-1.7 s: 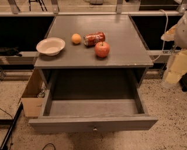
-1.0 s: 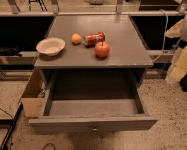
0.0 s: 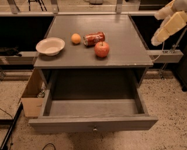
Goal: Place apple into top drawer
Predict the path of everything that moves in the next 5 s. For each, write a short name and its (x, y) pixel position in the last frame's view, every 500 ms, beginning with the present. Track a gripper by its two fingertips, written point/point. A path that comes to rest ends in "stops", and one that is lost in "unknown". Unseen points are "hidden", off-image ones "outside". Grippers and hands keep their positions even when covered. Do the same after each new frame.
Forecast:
robot gripper: (154, 44)/(156, 17) (135, 34)/(142, 16) (128, 32)/(136, 16) (124, 35)/(131, 21) (116, 38)/(123, 24) (108, 40)/(114, 27) (99, 42)/(105, 30) (93, 49)/(99, 38) (92, 52)/(97, 42) (93, 52)/(97, 42) (95, 50)/(97, 44)

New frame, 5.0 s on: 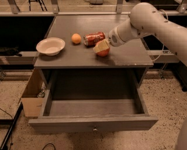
red apple: (103, 49) (103, 48) (103, 48) (111, 50) (119, 52) (125, 60) (128, 66) (128, 72) (126, 80) (123, 89) (116, 97)
robot gripper: (95, 50)/(97, 44) (95, 50)/(98, 44) (95, 50)/(98, 44) (103, 52)/(105, 45) (110, 54)/(113, 47) (116, 62)/(118, 55) (120, 68)/(122, 60) (120, 75)/(121, 68) (118, 83)/(120, 76) (114, 91)/(116, 85) (108, 99)/(110, 93)

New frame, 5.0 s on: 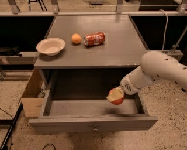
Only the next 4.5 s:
red apple: (116, 97) (110, 96) (103, 96) (104, 96) (104, 97) (105, 97) (105, 99) (106, 100) (106, 100) (105, 101)
robot gripper: (108, 99)/(110, 93) (103, 98)/(104, 92) (97, 97)/(98, 92) (97, 97)/(99, 92) (98, 97)/(99, 92) (98, 98)/(99, 93) (99, 99)/(100, 94) (99, 100)/(101, 95) (98, 101)/(100, 95) (97, 102)/(100, 94)

